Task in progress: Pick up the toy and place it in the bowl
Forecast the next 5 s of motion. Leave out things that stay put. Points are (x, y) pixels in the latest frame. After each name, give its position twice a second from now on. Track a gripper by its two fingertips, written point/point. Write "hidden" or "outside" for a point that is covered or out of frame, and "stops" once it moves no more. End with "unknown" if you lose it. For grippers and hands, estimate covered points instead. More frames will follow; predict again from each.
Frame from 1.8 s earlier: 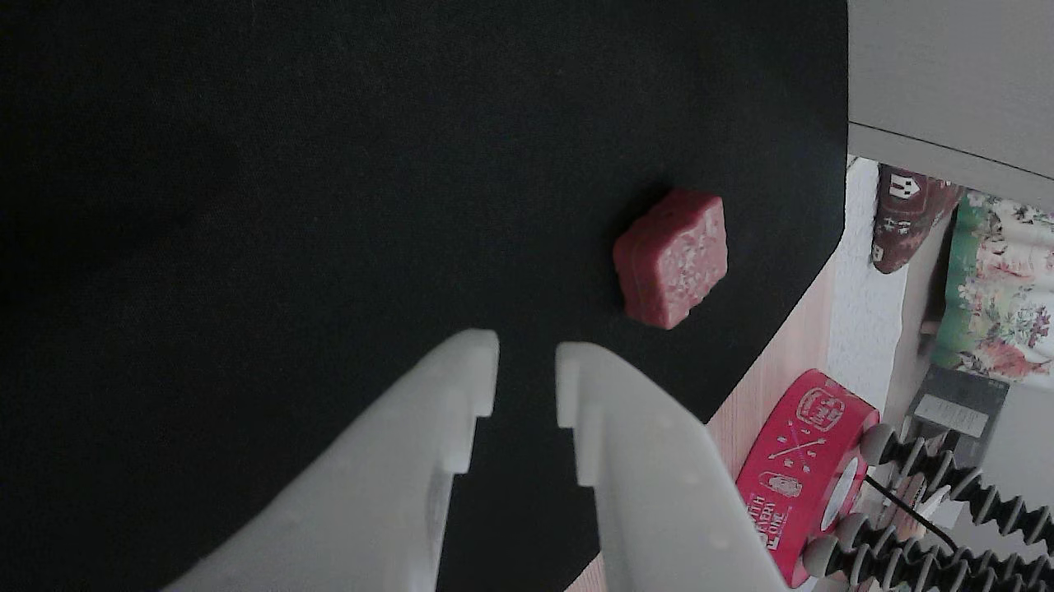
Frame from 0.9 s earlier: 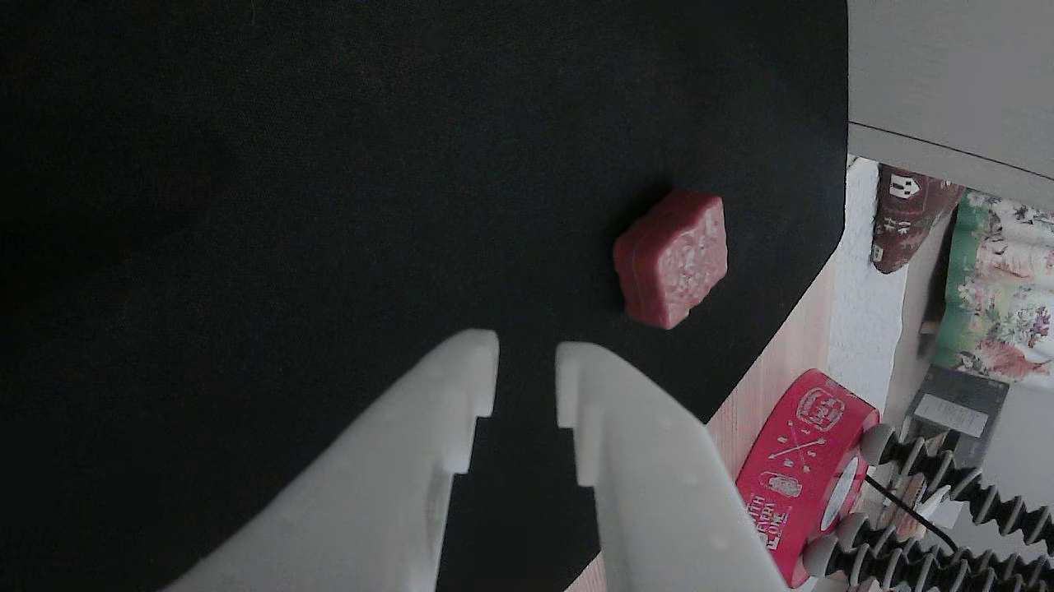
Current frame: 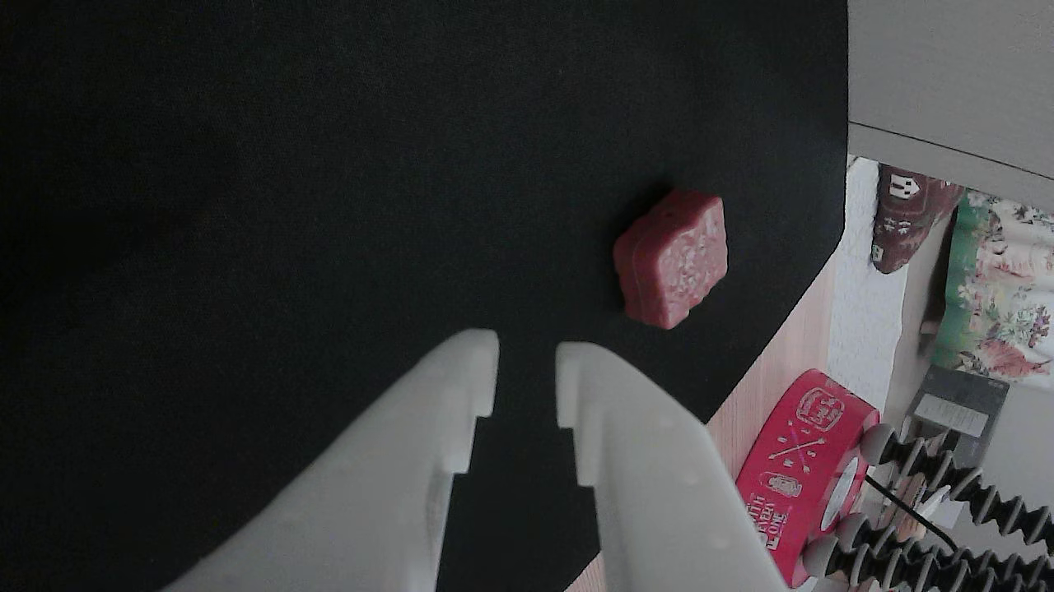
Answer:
pink toy meat cube: (672, 258) (672, 255) (672, 255) (680, 255) (618, 159) (532, 135) (447, 110) (443, 141) (461, 187) (478, 232) (506, 219)
white gripper: (484, 334)/(570, 345) (484, 334)/(570, 345) (484, 334)/(570, 345) (484, 334)/(570, 345) (484, 334)/(570, 345) (484, 334)/(570, 345) (484, 334)/(570, 345) (487, 327)/(572, 338) (489, 319)/(575, 329) (492, 311)/(578, 321) (492, 311)/(578, 321)

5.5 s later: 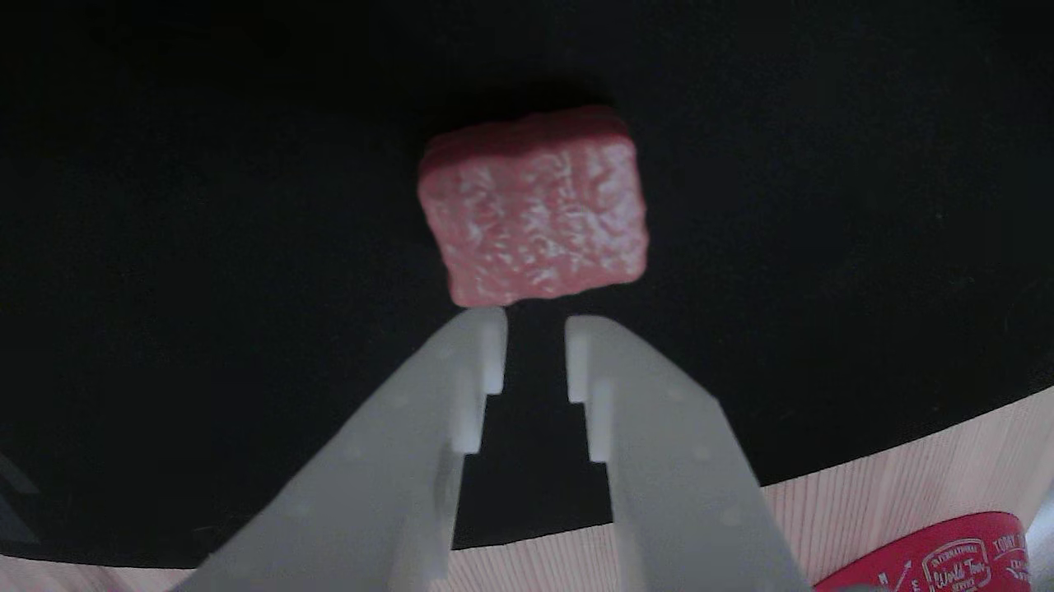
pink toy meat cube: (534, 206) (618, 215) (703, 224) (702, 278) (696, 349) (634, 378) stops
white gripper: (492, 311)/(578, 321) (492, 311)/(736, 326) (492, 311)/(894, 332) (492, 311)/(894, 332) (492, 311)/(897, 334) (487, 309)/(786, 326) (487, 309)/(786, 326) (484, 307)/(782, 327) (482, 311)/(779, 330) (479, 314)/(776, 332) (484, 311)/(786, 331)

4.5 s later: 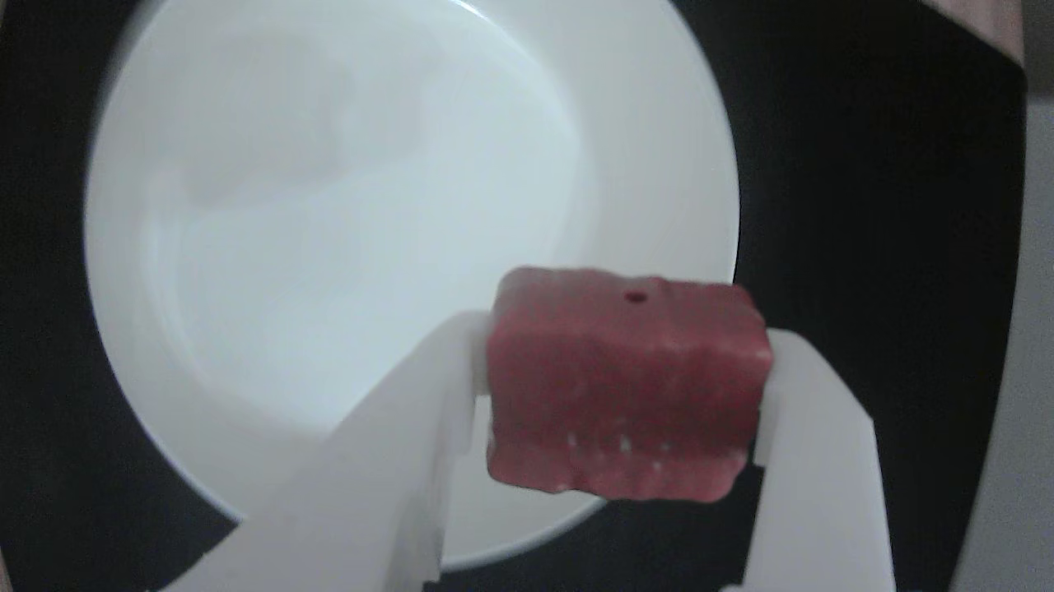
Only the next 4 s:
pink toy meat cube: (627, 383) (632, 381) (501, 46) hidden hidden hidden hidden hidden hidden
white gripper: (479, 314)/(776, 332) (484, 311)/(786, 331) (487, 312)/(814, 326) (487, 317)/(643, 329) (487, 316)/(574, 327) stops

